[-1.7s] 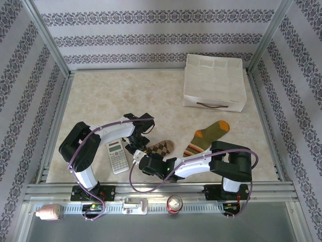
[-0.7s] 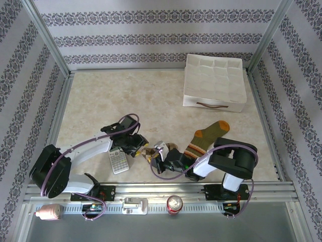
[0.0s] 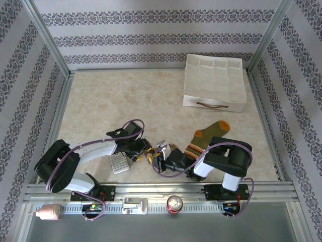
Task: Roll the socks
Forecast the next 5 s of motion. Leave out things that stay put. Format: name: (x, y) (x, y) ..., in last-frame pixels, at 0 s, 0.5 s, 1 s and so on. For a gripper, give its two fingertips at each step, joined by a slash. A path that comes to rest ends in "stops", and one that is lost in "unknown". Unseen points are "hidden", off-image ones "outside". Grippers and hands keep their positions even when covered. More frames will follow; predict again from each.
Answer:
brown argyle sock: (161, 153) (161, 153) (148, 142) (153, 144) (157, 145) (157, 146) (156, 146) (158, 149) (161, 149) stops
robot's left gripper: (142, 157)/(150, 150) (142, 156)/(151, 149) (141, 148)/(142, 147) (142, 149)/(143, 148) (143, 151)/(144, 150) (142, 151)/(143, 150) (134, 154)/(145, 145) (139, 151)/(144, 145) (144, 151)/(150, 146) (149, 152)/(157, 146) (147, 153)/(156, 148)
robot's right gripper: (152, 159)/(152, 159) (152, 159)/(152, 159) (145, 151)/(149, 147) (155, 144)/(158, 137) (154, 157)/(159, 150) (146, 156)/(150, 150) (149, 154)/(149, 154) (156, 156)/(156, 156) (156, 156)/(156, 156) stops

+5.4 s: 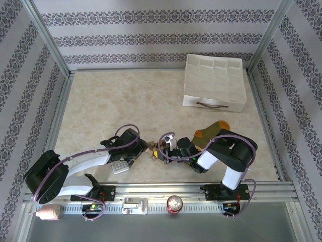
brown argyle sock: (160, 149) (160, 149) (161, 149) (161, 149) (161, 149) (161, 150) (160, 152) (159, 154) stops
robot's left gripper: (138, 157)/(147, 148) (138, 157)/(146, 148) (146, 148)/(152, 139) (145, 148)/(152, 140) (146, 152)/(153, 144) (151, 149)/(153, 147) (148, 150)/(149, 149) (147, 153)/(148, 152) (147, 153)/(149, 152) (141, 153)/(148, 149) (143, 145)/(152, 136)
robot's right gripper: (157, 153)/(157, 153) (157, 153)/(157, 153) (157, 153)/(157, 153) (157, 153)/(157, 153) (157, 153)/(157, 153) (156, 152)/(156, 152) (155, 149)/(158, 145) (161, 157)/(166, 152) (147, 158)/(154, 152) (149, 154)/(149, 154) (157, 160)/(157, 160)

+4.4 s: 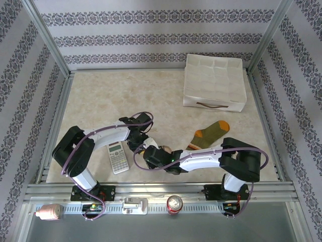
brown argyle sock: (156, 154) (158, 156) (159, 157) (160, 161) (150, 153) (150, 153) (150, 152) (149, 155) (142, 155) (136, 158) (132, 157)
robot's left gripper: (144, 152)/(146, 150) (141, 145)/(151, 136) (148, 154)/(157, 147) (155, 160)/(161, 157) (145, 151)/(146, 150) (142, 154)/(143, 153) (144, 156)/(145, 155) (145, 158)/(146, 157) (138, 158)/(139, 157) (132, 159)/(133, 158) (130, 160)/(130, 159)
robot's right gripper: (149, 155)/(149, 154) (156, 159)/(156, 159) (163, 160)/(163, 160) (162, 161)/(162, 161) (150, 151)/(153, 149) (155, 147)/(156, 146) (152, 151)/(152, 151) (155, 149)/(156, 149) (148, 169)/(152, 159) (142, 166)/(145, 155) (135, 167)/(138, 156)

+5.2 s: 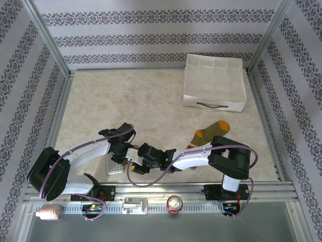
brown argyle sock: (131, 157) (129, 156) (128, 155) (128, 154) (129, 153) (129, 152) (130, 151) (131, 151) (134, 150) (150, 147) (148, 148)
robot's left gripper: (130, 161)/(130, 159) (126, 163)/(129, 157) (121, 163)/(127, 149) (121, 159)/(125, 145) (123, 156)/(127, 143) (119, 157)/(124, 144) (120, 160)/(126, 147) (124, 157)/(129, 149) (127, 154)/(129, 150) (144, 150)/(146, 147) (143, 152)/(144, 150)
robot's right gripper: (133, 167)/(136, 157) (132, 162)/(132, 162) (132, 157)/(132, 157) (132, 157)/(132, 157) (132, 155)/(132, 155) (133, 155)/(133, 155) (133, 154)/(133, 154) (133, 153)/(133, 153) (136, 153)/(136, 153) (156, 154)/(161, 149) (148, 162)/(153, 149)

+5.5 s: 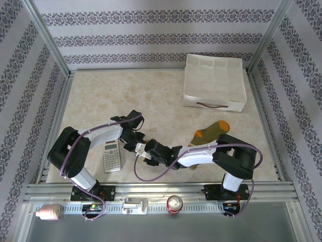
brown argyle sock: (144, 148) (144, 147) (143, 146) (142, 145) (145, 146) (148, 147) (148, 146) (146, 146) (144, 145) (144, 145) (150, 138)
robot's left gripper: (142, 152)/(144, 149) (141, 152)/(144, 147) (134, 152)/(141, 140) (134, 149)/(140, 138) (140, 152)/(145, 142) (145, 147)/(146, 145) (145, 147)/(146, 145) (145, 147)/(146, 145) (142, 150)/(148, 139) (142, 150)/(148, 140) (146, 145)/(146, 144)
robot's right gripper: (145, 155)/(148, 149) (146, 151)/(146, 151) (146, 151)/(146, 150) (146, 150)/(146, 150) (147, 149)/(148, 149) (149, 149)/(152, 148) (153, 158)/(160, 144) (147, 151)/(150, 142) (147, 146)/(147, 146) stops

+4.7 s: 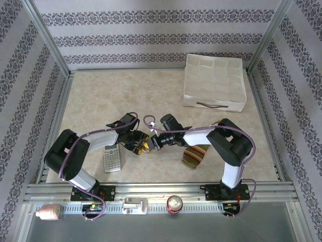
brown argyle sock: (144, 145) (153, 133) (162, 120) (171, 108) (172, 108) (172, 108) (172, 108) (174, 107) (187, 93) (194, 89) (193, 92)
robot's left gripper: (142, 150)/(147, 141) (149, 140)/(150, 138) (167, 111)/(168, 108) (170, 110)/(171, 107) (171, 110)/(172, 106) (172, 109)/(172, 106) (171, 110)/(172, 106) (172, 114)/(175, 103) (158, 115)/(164, 102) (144, 117)/(153, 106) (141, 116)/(150, 107)
robot's right gripper: (146, 145)/(146, 145) (151, 137)/(159, 136) (169, 113)/(177, 126) (172, 106)/(175, 121) (170, 102)/(171, 114) (171, 104)/(172, 112) (170, 106)/(172, 111) (175, 106)/(176, 108) (194, 92)/(196, 93) (194, 86)/(197, 86) (195, 91)/(198, 91)

